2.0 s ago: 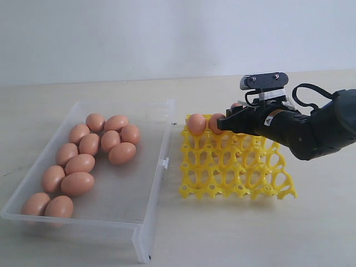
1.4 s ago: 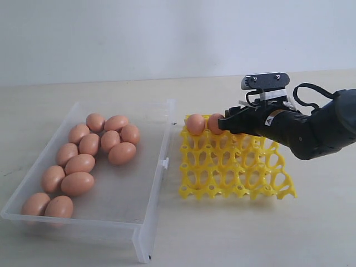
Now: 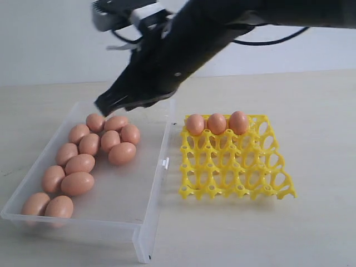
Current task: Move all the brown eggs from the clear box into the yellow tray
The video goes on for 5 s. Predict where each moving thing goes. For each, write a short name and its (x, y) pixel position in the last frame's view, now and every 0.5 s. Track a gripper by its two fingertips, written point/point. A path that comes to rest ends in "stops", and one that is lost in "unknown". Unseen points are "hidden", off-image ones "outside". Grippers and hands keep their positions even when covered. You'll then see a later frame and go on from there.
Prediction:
brown egg: (59, 209) (59, 209) (59, 209) (67, 210) (80, 211) (82, 210) (82, 205) (81, 202) (72, 203) (65, 148) (57, 92)
brown egg: (77, 184) (77, 184) (77, 184) (83, 187) (93, 191) (93, 188) (92, 183) (97, 182) (96, 189) (86, 187) (76, 186)
robot's right gripper: (128, 102)/(128, 102) (61, 174)/(76, 164) (47, 179)/(76, 166) (47, 193)/(72, 175) (64, 196)/(85, 175) (64, 181)/(85, 160) (73, 187)/(95, 167) (71, 186)/(93, 166) (79, 198)/(99, 179) (73, 182)/(91, 165) (28, 98)/(52, 81)

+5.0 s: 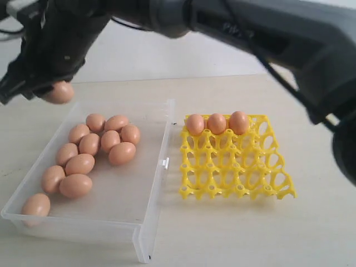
brown egg: (57, 92) (73, 88) (249, 85) (259, 101) (264, 108) (261, 113) (261, 114) (262, 115) (262, 117) (262, 119) (260, 123)
robot's right gripper: (28, 98)/(52, 81) (28, 70)/(56, 53) (220, 74)/(247, 65) (243, 88)/(266, 83) (252, 91)/(274, 89) (248, 100)/(267, 100) (245, 103)/(264, 103) (248, 102)/(268, 102) (248, 103)/(268, 103) (248, 106)/(267, 106) (246, 107)/(269, 107)

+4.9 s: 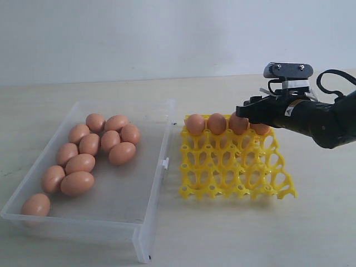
brown egg: (77, 184) (77, 184) (77, 184) (77, 184) (77, 184) (77, 184) (78, 183) (75, 184) (69, 187) (67, 188) (62, 190)
robot's right gripper: (246, 106)/(269, 106) (250, 82)/(275, 84) (217, 72)/(240, 71) (130, 105)/(131, 104) (87, 187)/(102, 167) (66, 176)/(86, 154) (44, 190)/(66, 166) (63, 195)/(80, 170) (64, 201)/(82, 176) (60, 202)/(79, 177) (61, 194)/(74, 178)

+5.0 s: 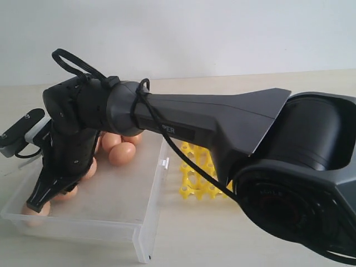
brown egg: (85, 168) (98, 162) (92, 167) (89, 170) hidden (87, 171) (87, 171) (87, 171) (87, 171) (93, 172) (97, 173)
brown egg: (62, 190) (57, 191) stops
robot's right gripper: (61, 194)/(74, 178) (62, 182)/(63, 181) (35, 184)/(57, 158) (47, 198)/(65, 175) (67, 220)/(85, 197) (55, 203)/(78, 181) (53, 178)/(75, 159) (67, 167)/(89, 152) (71, 160)/(94, 149) (79, 174)/(101, 163) (81, 178)/(102, 166)

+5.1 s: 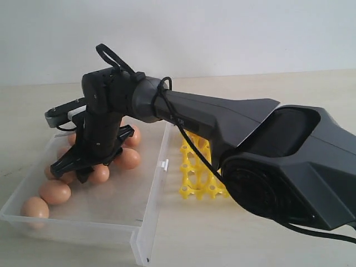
brown egg: (97, 173) (59, 120) (18, 58) hidden hidden hidden (207, 130) hidden hidden hidden hidden
robot's right gripper: (82, 178)/(102, 166) (34, 131)/(58, 116) outside/(10, 14) outside (72, 98)/(100, 80) (189, 113)/(213, 104) (189, 129)/(210, 121) (176, 107)/(197, 100) (182, 127)/(202, 120) (180, 126)/(200, 119) (180, 129)/(200, 122)

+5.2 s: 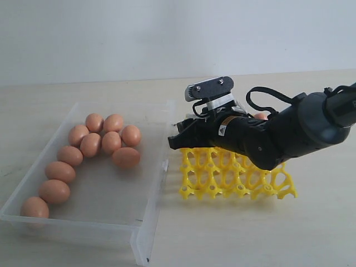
brown egg: (35, 209) (35, 209) (35, 209) (35, 209) (35, 209) (35, 209) (35, 209) (35, 209) (31, 209) (28, 209) (27, 209)
robot's right gripper: (179, 128)/(199, 121) (179, 128)/(199, 121) (178, 124)/(199, 116) (156, 97)/(177, 89) (56, 158)/(56, 158) (51, 170)/(51, 170) (39, 159)/(48, 154) (36, 177)/(66, 160) (40, 186)/(68, 168) (32, 197)/(62, 178) (25, 191)/(56, 171)

